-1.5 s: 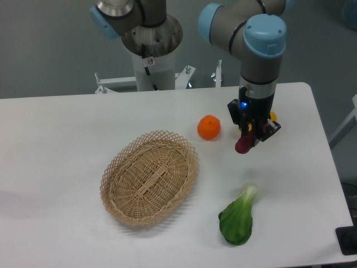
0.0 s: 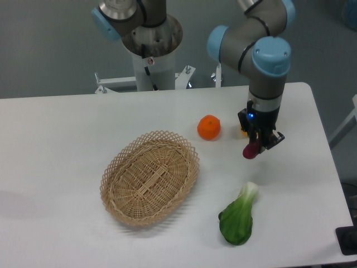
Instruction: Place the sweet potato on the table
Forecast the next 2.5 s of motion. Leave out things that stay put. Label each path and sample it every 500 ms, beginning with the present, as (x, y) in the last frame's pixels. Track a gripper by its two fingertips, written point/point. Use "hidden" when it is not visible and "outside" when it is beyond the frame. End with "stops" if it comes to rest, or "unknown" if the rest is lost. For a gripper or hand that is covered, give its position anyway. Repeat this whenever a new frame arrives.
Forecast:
purple sweet potato: (255, 145) (254, 156) (252, 161) stops
gripper: (262, 150)/(255, 145) (262, 163)/(255, 159) (256, 166)/(250, 161) (260, 169)/(244, 157) (270, 167)/(245, 151) (289, 161)/(260, 149)

